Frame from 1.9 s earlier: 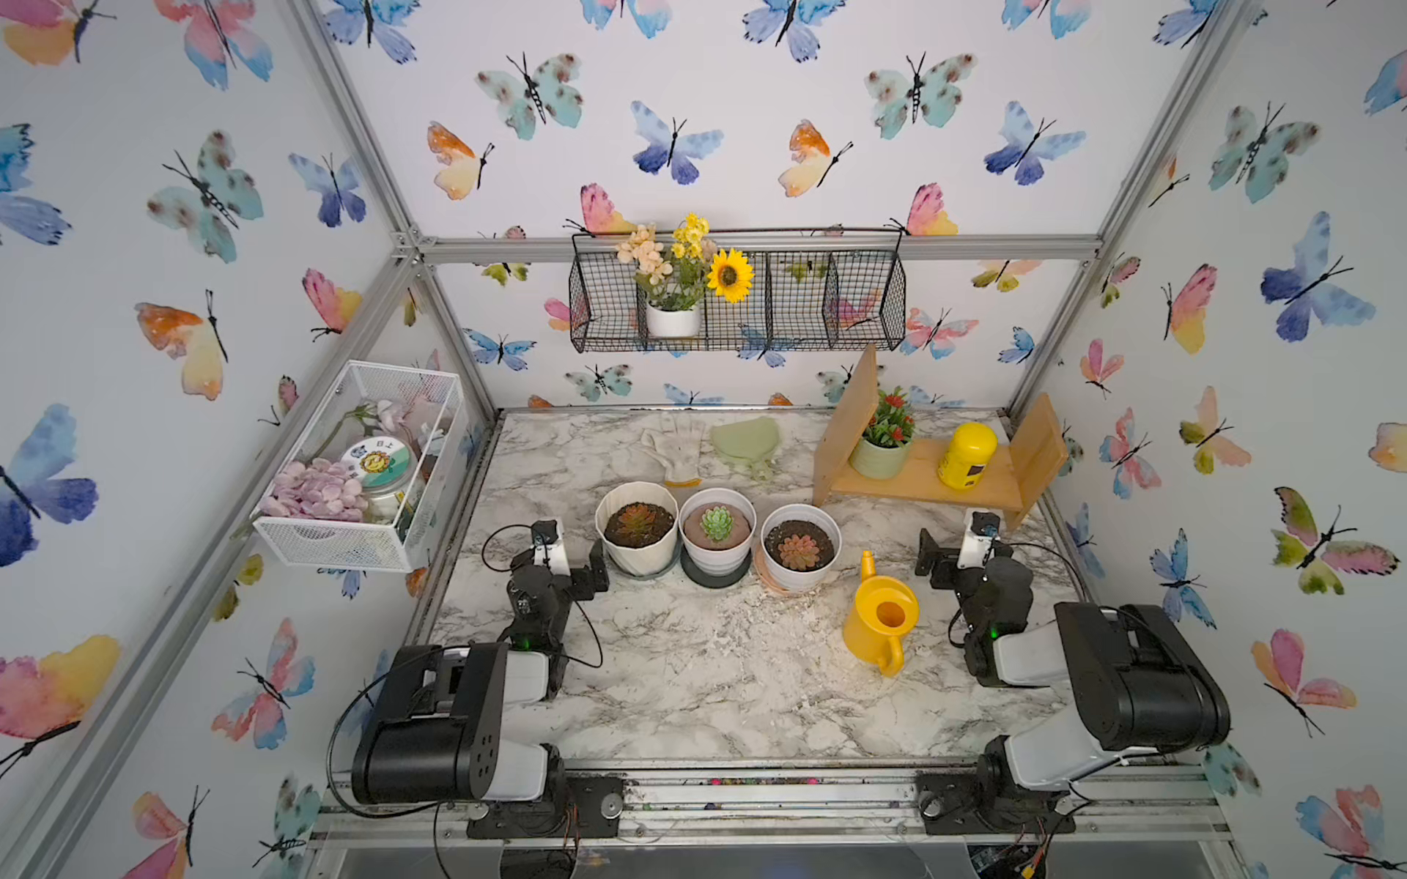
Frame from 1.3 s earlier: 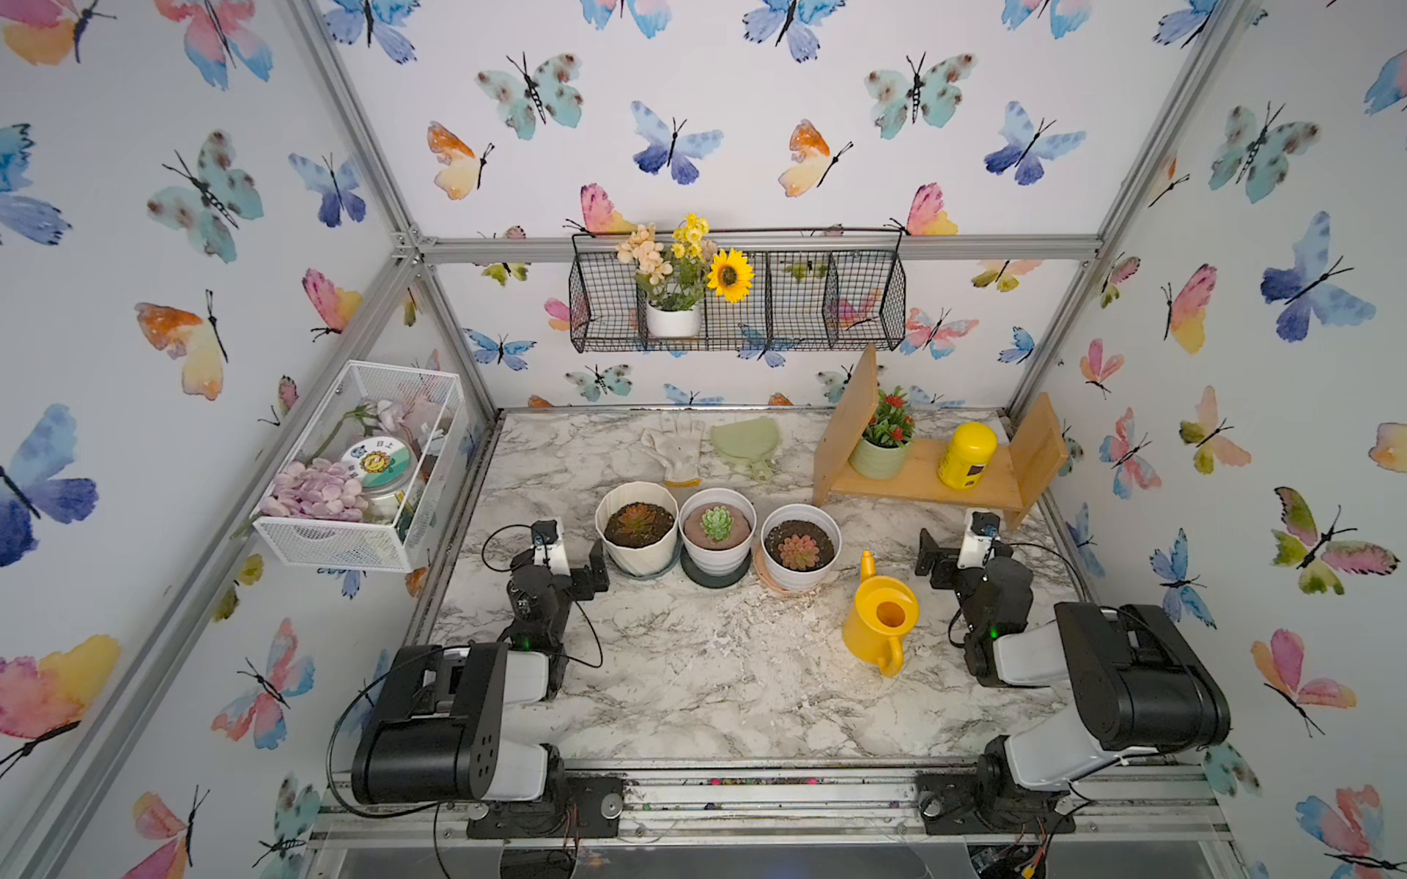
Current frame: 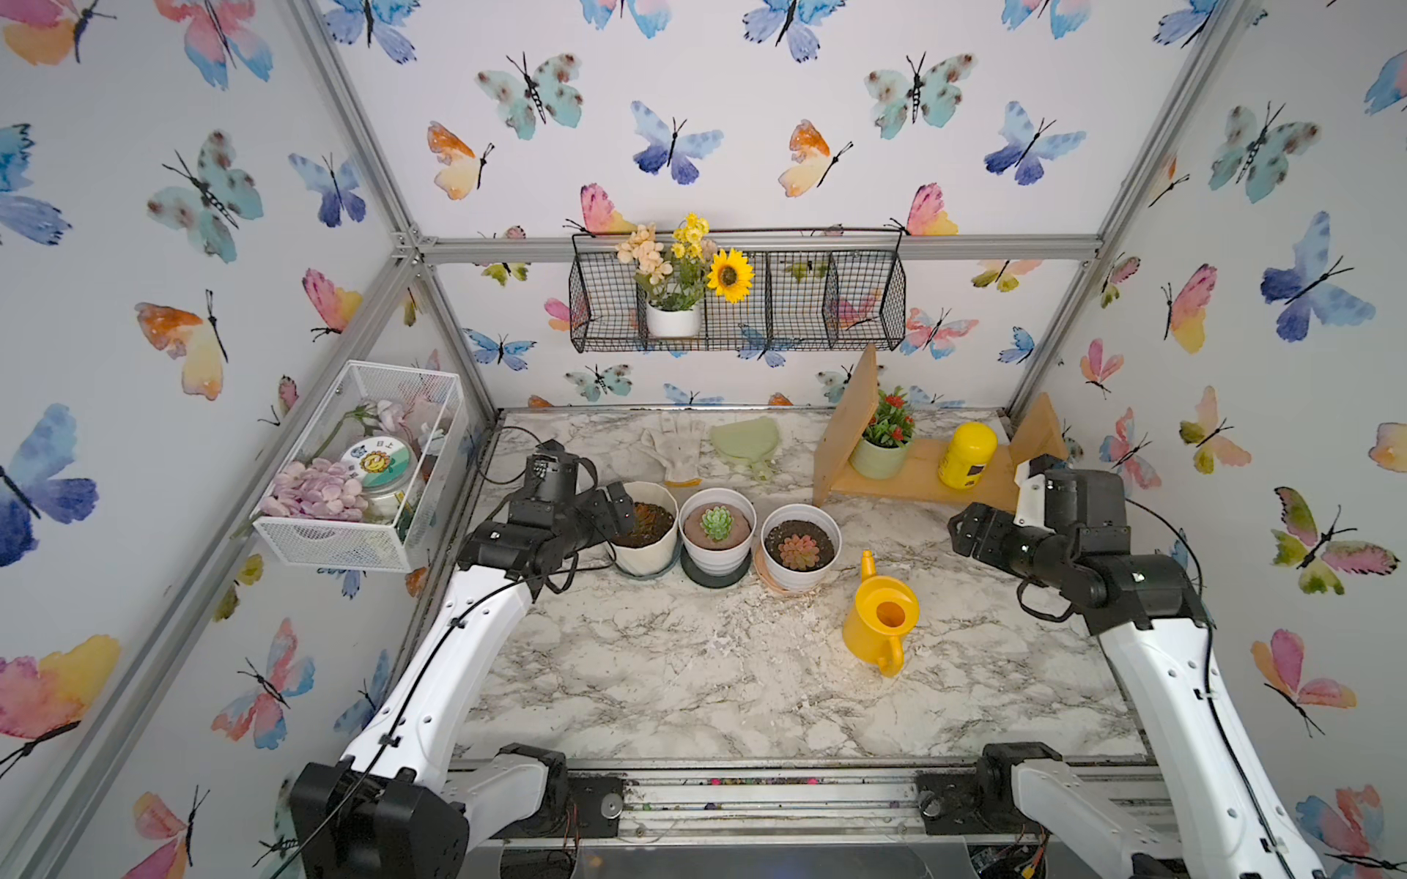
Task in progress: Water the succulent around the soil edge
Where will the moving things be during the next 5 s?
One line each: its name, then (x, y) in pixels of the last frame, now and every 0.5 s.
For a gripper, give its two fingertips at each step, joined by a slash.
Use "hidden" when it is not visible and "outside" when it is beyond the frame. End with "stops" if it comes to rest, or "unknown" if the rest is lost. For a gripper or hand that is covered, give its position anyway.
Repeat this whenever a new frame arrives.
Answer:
robot's left gripper: (576, 525)/(632, 503) (595, 561)/(651, 542) (607, 560)/(663, 543) (611, 564)/(666, 547) (614, 568)/(669, 552) (617, 567)/(673, 552) (620, 571)/(675, 557) (621, 577)/(677, 564) (623, 559)/(679, 547) (626, 534)/(683, 523) (641, 517)/(696, 508)
robot's right gripper: (955, 520)/(1003, 540) (924, 611)/(964, 629) (893, 647)/(932, 660) (861, 662)/(905, 671) (867, 664)/(913, 671) (868, 657)/(908, 661) (870, 652)/(903, 656) (878, 652)/(892, 654) (888, 645)/(897, 647) (881, 661)/(890, 663) (875, 651)/(885, 652)

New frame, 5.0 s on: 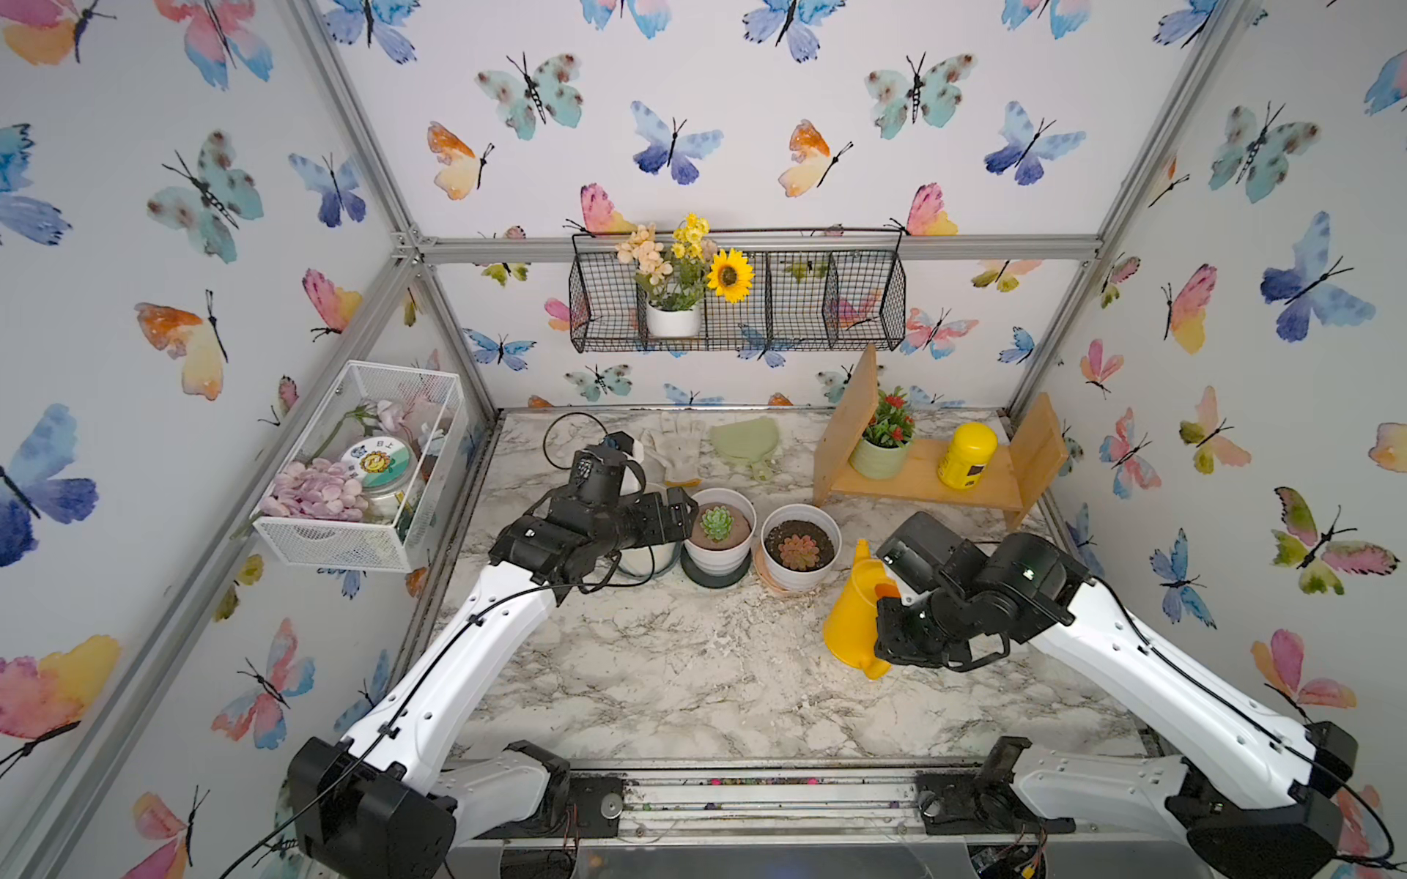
yellow watering can: (866, 613) (836, 615) (818, 620) (805, 618) (794, 605) (791, 582) (794, 567) (798, 563) (808, 569) stops
robot's left gripper: (641, 517)/(696, 508) (657, 517)/(709, 510) (662, 517)/(713, 511) (668, 512)/(719, 507) (670, 508)/(721, 505) (670, 503)/(721, 500) stops
robot's right gripper: (875, 651)/(885, 652) (850, 643)/(860, 643) (840, 656)/(850, 655) (831, 651)/(840, 650) (810, 635)/(820, 635) (810, 610)/(819, 611) (799, 595)/(808, 597) (813, 577)/(822, 580) (829, 587)/(838, 589) (834, 604)/(843, 607) (843, 618)/(851, 621)

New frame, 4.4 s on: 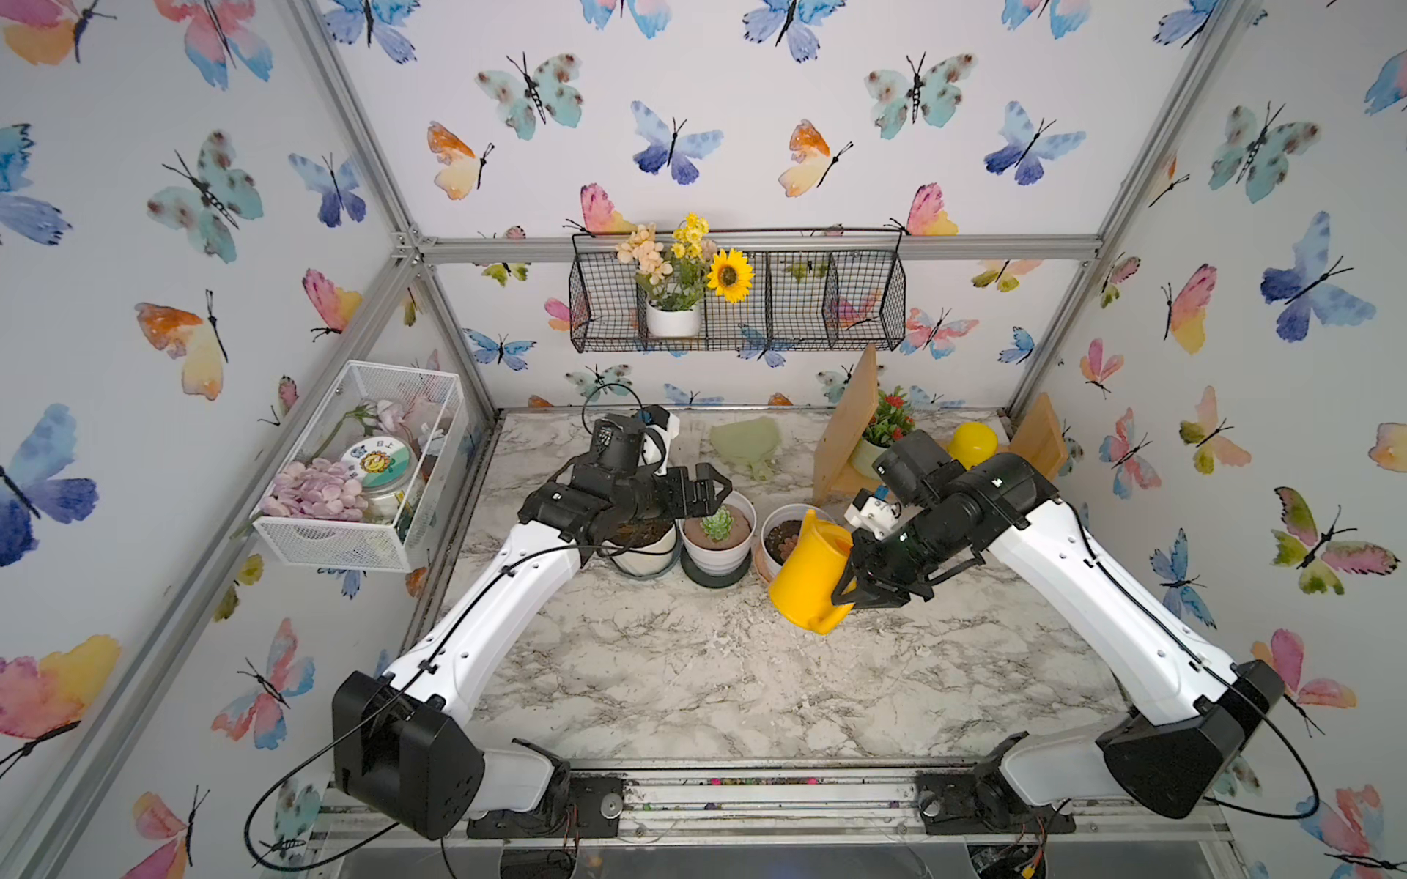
yellow watering can: (816, 574) (807, 577) (798, 581) (789, 580) (786, 557) (820, 549) (822, 558) (807, 536) (787, 527) (765, 542) (750, 559)
robot's left gripper: (680, 490)/(730, 486) (679, 494)/(729, 489) (676, 505)/(726, 501) (662, 504)/(712, 496) (658, 486)/(708, 477) (663, 486)/(712, 476) (657, 503)/(705, 492) (620, 506)/(668, 488) (620, 495)/(668, 474) stops
robot's right gripper: (834, 600)/(842, 603) (843, 617)/(851, 621) (830, 619)/(838, 623) (804, 599)/(812, 602) (803, 571)/(812, 574) (840, 571)/(848, 575) (840, 585)/(848, 588) (827, 555)/(836, 556) (805, 562)/(813, 559) (787, 572)/(796, 569) (770, 586)/(779, 584)

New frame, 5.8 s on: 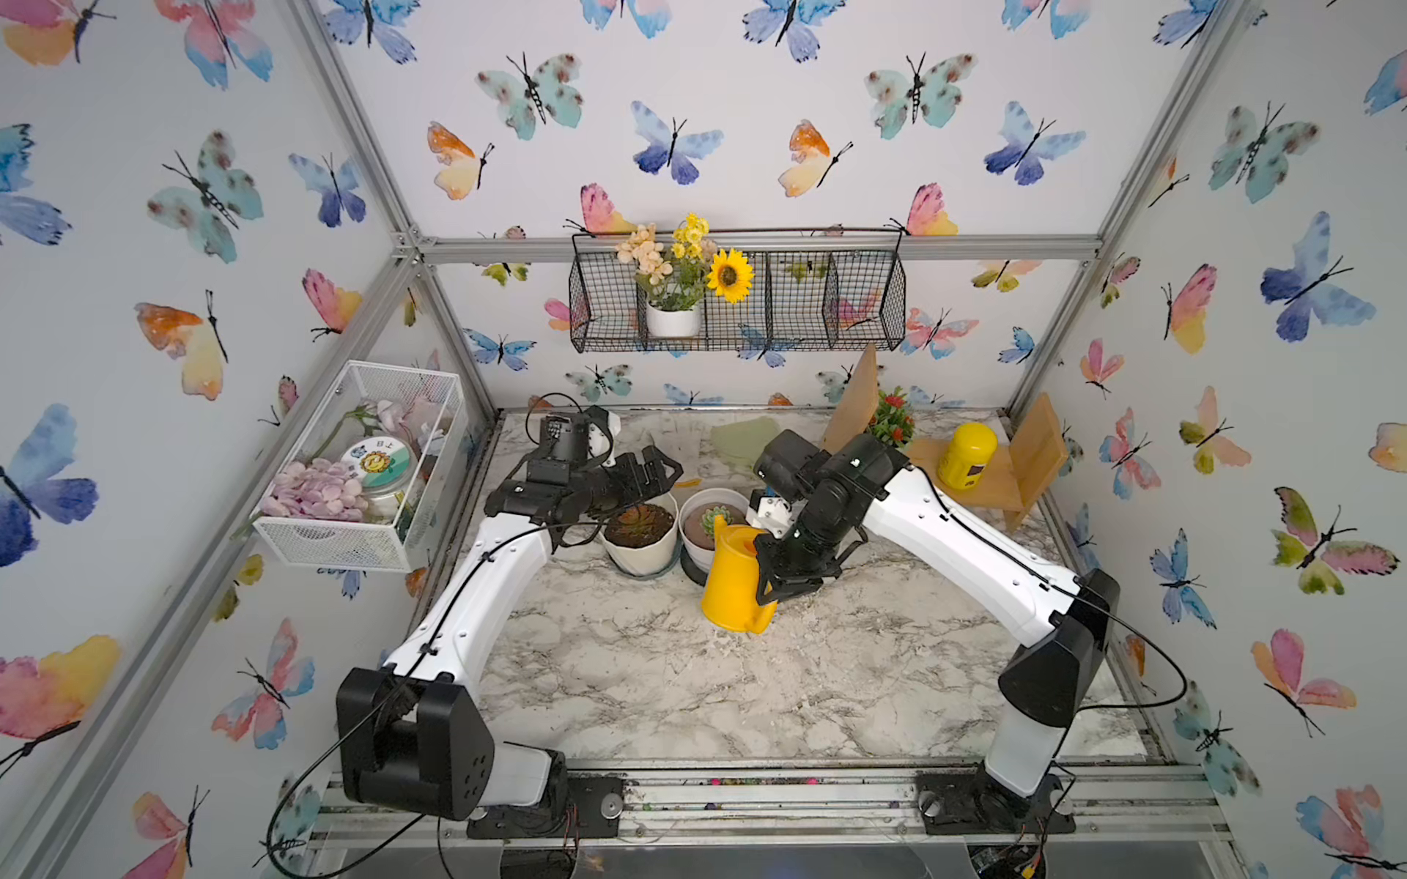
yellow watering can: (739, 578) (719, 587) (706, 576) (691, 568) (694, 554) (702, 537) (707, 533) (713, 532) (729, 545) (730, 567) (709, 574)
robot's left gripper: (636, 490)/(680, 469) (638, 487)/(681, 467) (600, 480)/(639, 455) (609, 481)/(646, 457) (614, 476)/(652, 453) (607, 508)/(651, 486) (606, 559)/(652, 540) (605, 566)/(653, 549) (617, 558)/(666, 544) (622, 561)/(673, 549) (610, 546)/(665, 534)
robot's right gripper: (756, 601)/(765, 600) (737, 609)/(746, 609) (719, 597)/(728, 597) (703, 590)/(713, 591) (700, 567)/(709, 569) (717, 548)/(725, 550) (714, 551)/(722, 553) (725, 549)/(733, 551) (750, 563)/(758, 565) (753, 590)/(761, 592) (733, 596)/(741, 598)

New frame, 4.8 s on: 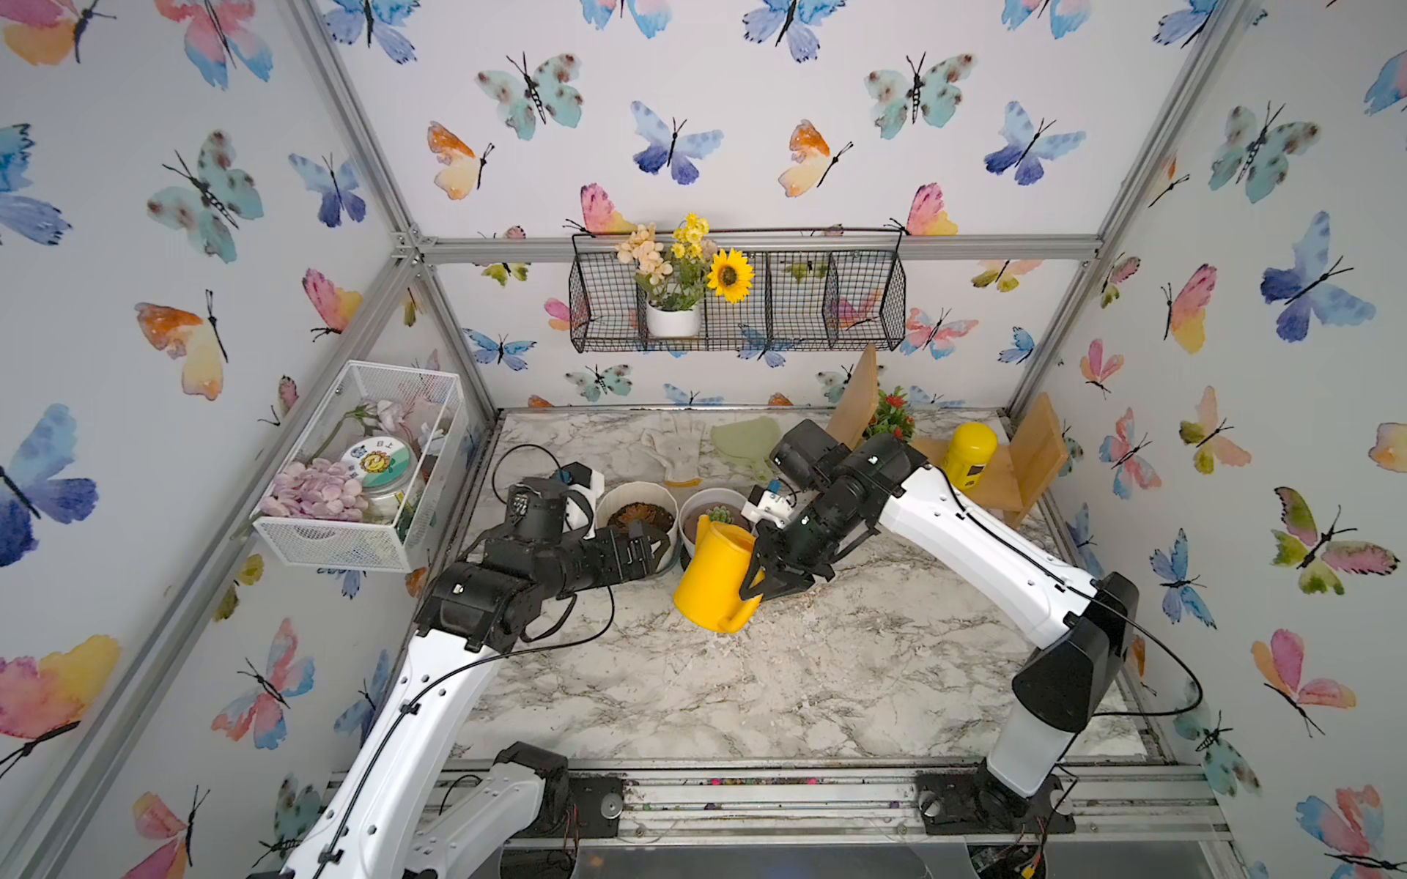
yellow watering can: (717, 576) (703, 566) (718, 547) (734, 556) (711, 557) (688, 558) (663, 565) (637, 577) (615, 584) (609, 560) (613, 542)
robot's left gripper: (615, 554)/(668, 541) (599, 539)/(653, 525) (599, 533)/(654, 519) (600, 530)/(654, 516) (573, 514)/(627, 493) (559, 496)/(612, 471) (554, 475)/(608, 452) (546, 470)/(599, 445) stops
robot's right gripper: (741, 595)/(749, 597) (715, 582)/(723, 584) (742, 554)/(749, 556) (765, 574)/(773, 576) (762, 553)/(770, 552) (708, 582)/(717, 578) (685, 590)/(694, 588) (653, 603)/(662, 601) (632, 607)/(640, 606) (625, 583)/(633, 583) (628, 560)/(636, 561)

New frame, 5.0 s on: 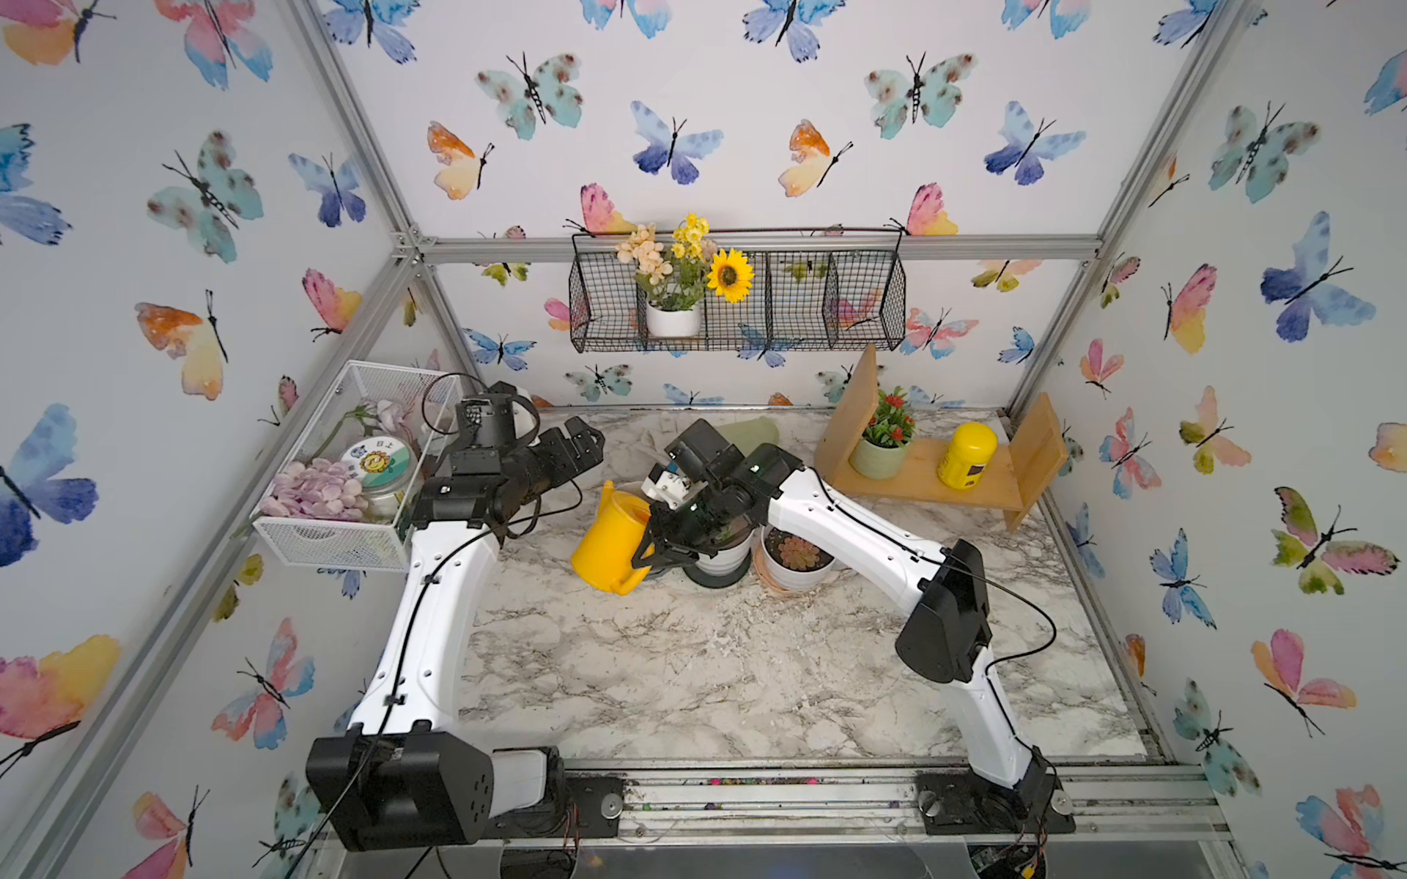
yellow watering can: (613, 541) (626, 533) (640, 530) (651, 543) (653, 565) (634, 583) (619, 560) (643, 528) (662, 535) (690, 524) (741, 483)
robot's left gripper: (550, 465)/(599, 436) (566, 467)/(615, 439) (577, 470)/(627, 443) (575, 475)/(626, 448) (574, 494)/(625, 468) (552, 503)/(603, 473) (546, 491)/(594, 460) (546, 487)/(595, 455) (567, 487)/(616, 459) (589, 491)/(640, 466) (591, 484)/(644, 460)
robot's right gripper: (629, 560)/(637, 561) (641, 552)/(648, 554) (658, 552)/(664, 554) (671, 568)/(678, 570) (675, 587)/(682, 590) (657, 599)/(664, 601) (636, 581)/(643, 583) (660, 542)/(667, 546) (683, 559)/(689, 561) (709, 547)/(717, 547) (778, 506)/(787, 505)

